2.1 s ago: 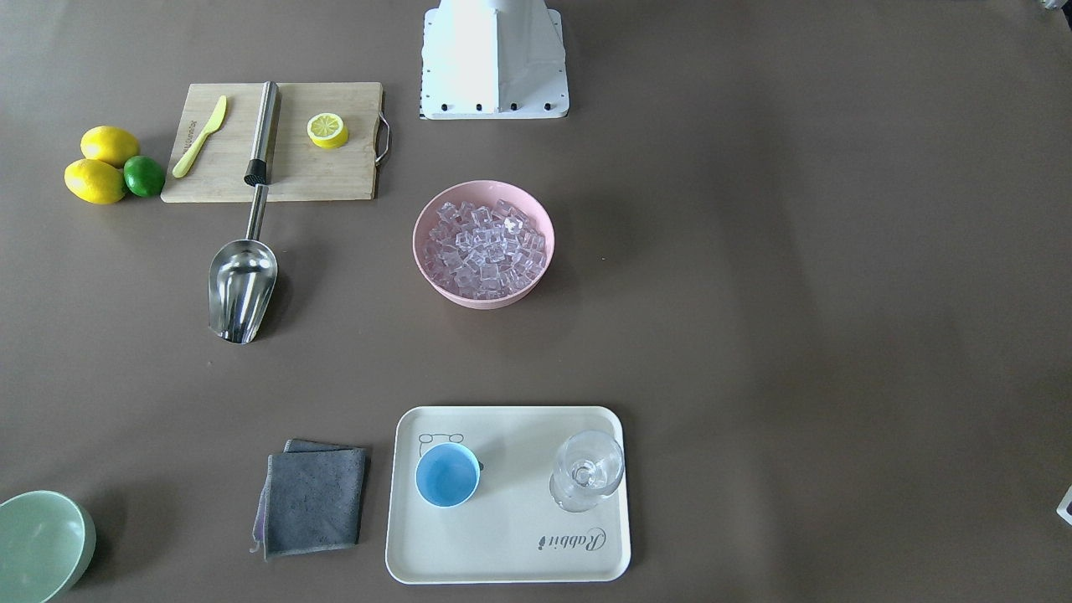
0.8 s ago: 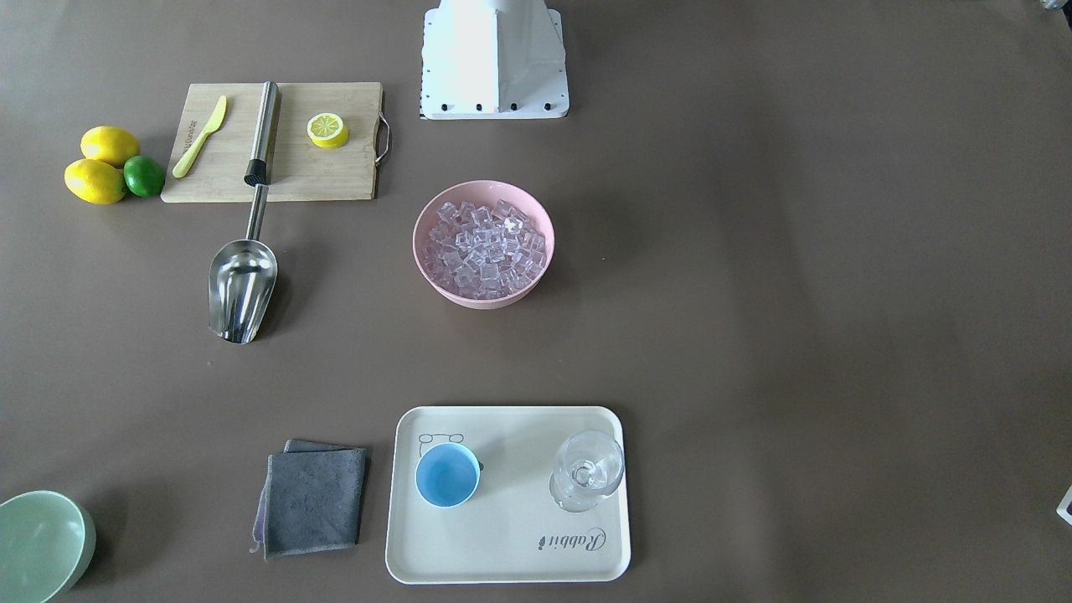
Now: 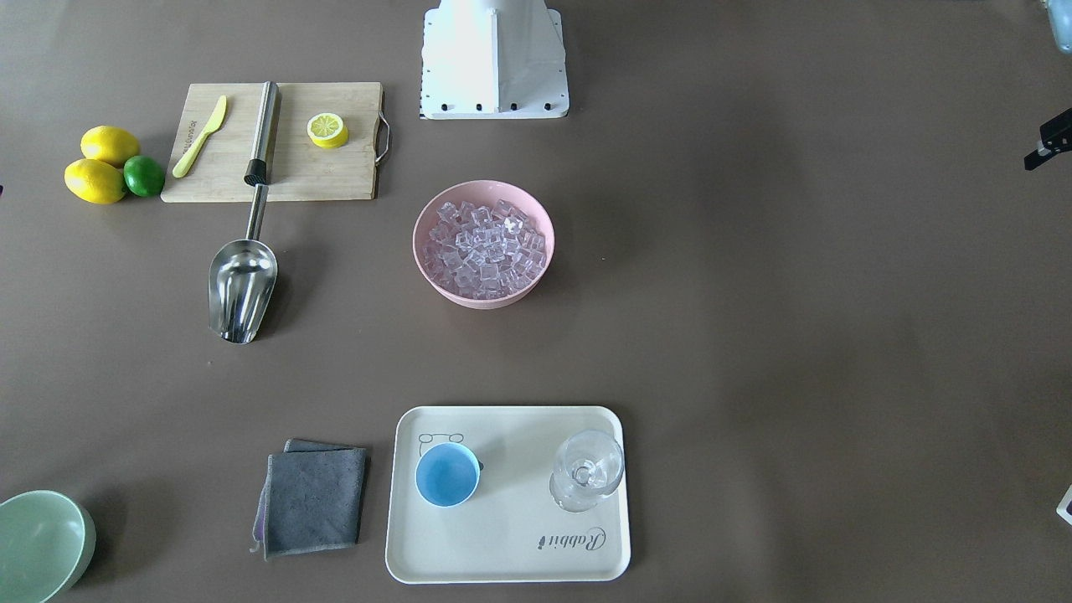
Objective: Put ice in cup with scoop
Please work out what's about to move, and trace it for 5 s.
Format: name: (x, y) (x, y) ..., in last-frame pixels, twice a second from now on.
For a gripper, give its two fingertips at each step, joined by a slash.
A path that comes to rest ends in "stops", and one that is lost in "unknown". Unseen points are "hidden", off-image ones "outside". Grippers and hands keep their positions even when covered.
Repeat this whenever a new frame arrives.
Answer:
metal ice scoop: (245, 275) (245, 275) (245, 275) (245, 275) (245, 275) (245, 275) (245, 275) (243, 272) (242, 268) (232, 264) (213, 260)
robot's left gripper: outside/(1019, 163) (954, 205)/(908, 165) (798, 223)/(771, 173) (657, 221)/(642, 171) (597, 212)/(591, 165) (572, 208)/(567, 164) (563, 230)/(557, 187) (568, 259)/(559, 215) (576, 266)/(566, 221) stops
robot's right gripper: outside (152, 190)/(83, 192) (244, 207)/(182, 208) (288, 217)/(230, 216) (289, 216)/(236, 214) (284, 217)/(238, 213) (282, 218)/(240, 213) (269, 215)/(256, 214) (267, 214)/(254, 213) (244, 200)/(230, 201) (165, 212)/(149, 217)

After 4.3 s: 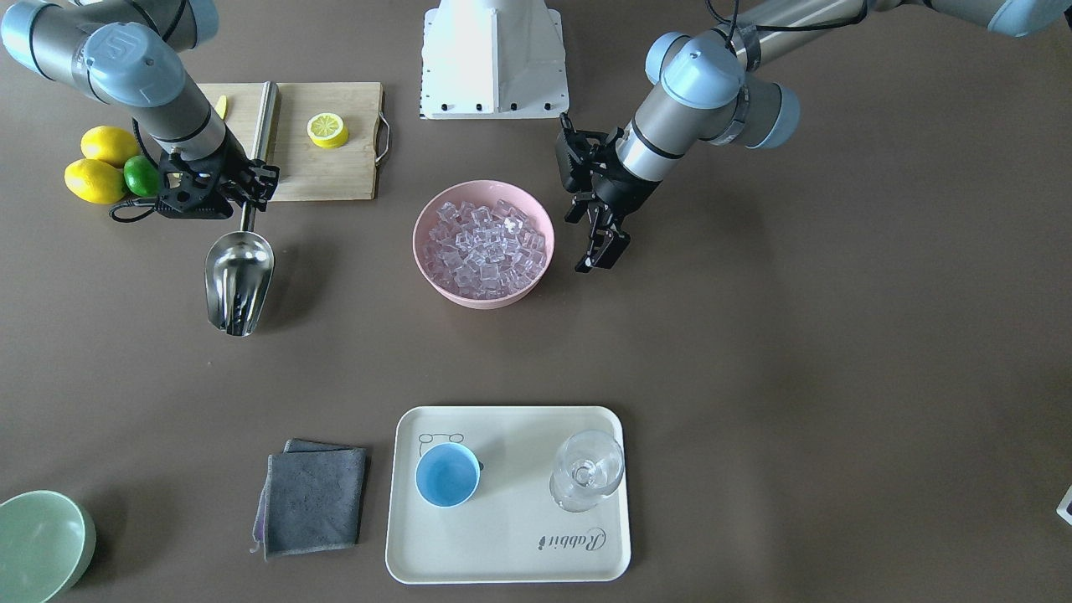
metal ice scoop: (241, 266) (222, 262) (203, 258) (190, 253) (249, 224) (309, 195) (352, 177) (373, 175) (392, 178) (401, 182) (410, 184)
robot's right gripper: (262, 206)/(249, 206) (204, 207)/(188, 210) (154, 208)/(137, 213) (149, 188)/(133, 196) (147, 151)/(132, 161) (220, 117)/(207, 128) (302, 97)/(291, 107) (332, 96)/(321, 106) (341, 108)/(329, 117) (352, 114)/(340, 122) (363, 113)/(352, 120)

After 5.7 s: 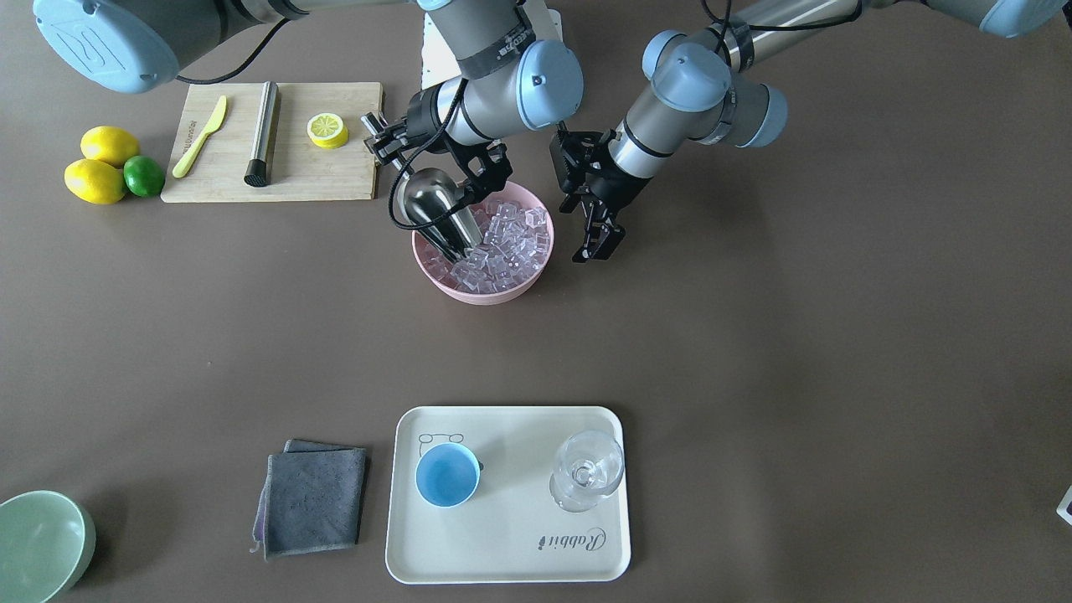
metal ice scoop: (427, 199) (428, 206) (429, 212) (431, 218) (434, 220) (436, 221) (437, 220) (442, 215) (447, 209) (451, 198) (455, 187)
robot's right gripper: (380, 138)/(370, 146) (388, 154)/(379, 162) (384, 168)/(375, 175) (373, 174)/(365, 183) (377, 180)/(369, 189) (379, 190)/(371, 199) (381, 191)/(373, 200) (384, 191)/(376, 200) (389, 185)/(381, 194) (393, 169)/(384, 178) (404, 154)/(395, 164)

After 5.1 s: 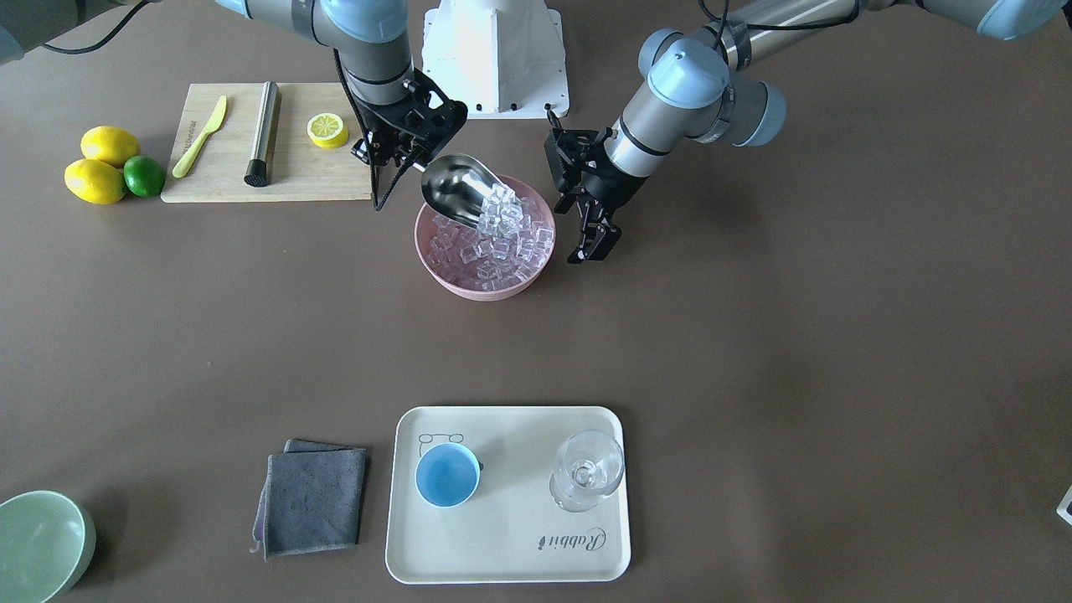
metal ice scoop: (456, 186) (462, 185) (464, 190) (461, 204) (458, 218) (434, 259) (409, 312) (397, 358) (393, 385) (390, 402) (388, 380)
robot's left gripper: (569, 259)/(556, 213) (569, 259)/(556, 213) (570, 260)/(557, 214) (575, 250)/(561, 203) (619, 246)/(603, 198) (696, 253)/(674, 203) (846, 259)/(814, 206) (995, 239)/(948, 189) outside outside outside
robot's right gripper: (405, 153)/(396, 162) (418, 152)/(409, 162) (431, 160)/(421, 169) (433, 171)/(423, 181) (426, 180)/(415, 189) (401, 196)/(389, 204) (384, 241)/(370, 248) (378, 278)/(361, 285) (365, 312)/(348, 318) (368, 300)/(350, 306) (364, 276)/(346, 282)

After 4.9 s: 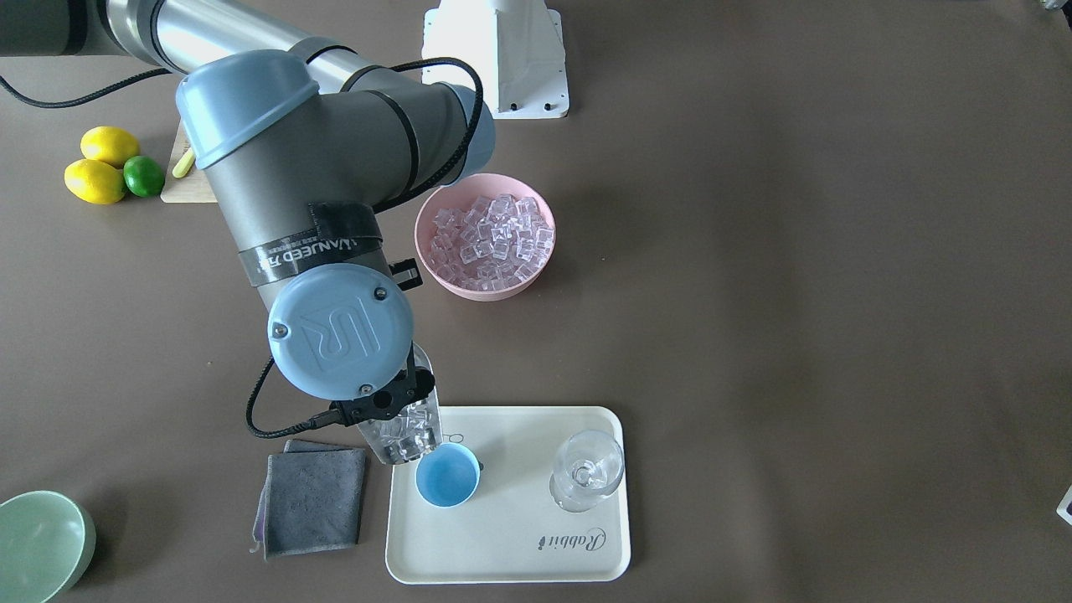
metal ice scoop: (387, 382) (393, 373) (400, 364) (394, 353) (380, 341) (348, 320) (295, 287) (256, 267) (247, 268) stops
robot's right gripper: (362, 280)/(344, 286) (371, 262)/(353, 268) (370, 260)/(353, 266) (370, 260)/(353, 266) (362, 256)/(345, 263) (307, 228)/(290, 234) (259, 193)/(242, 198) (252, 182)/(235, 184) (251, 198)/(235, 196) (269, 201)/(254, 201) (276, 205)/(262, 204)

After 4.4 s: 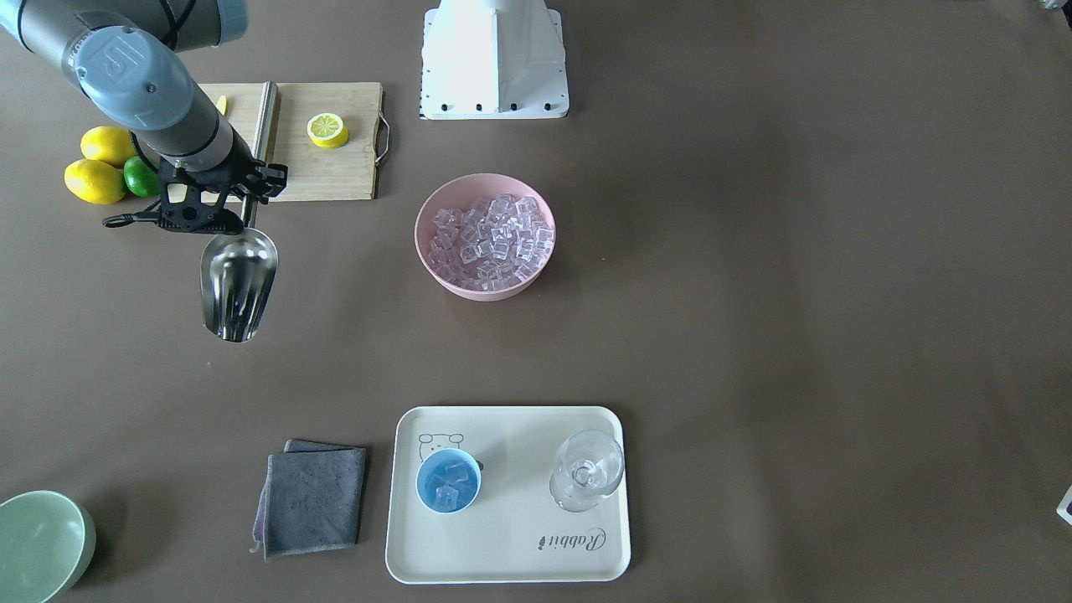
robot's right gripper: (265, 198)/(250, 197) (275, 204)/(261, 204) (277, 210)/(263, 209) (277, 210)/(264, 210) (287, 214)/(247, 212) (295, 215)/(237, 212) (291, 216)/(230, 215) (250, 241)/(183, 237) (147, 258)/(71, 254) outside outside

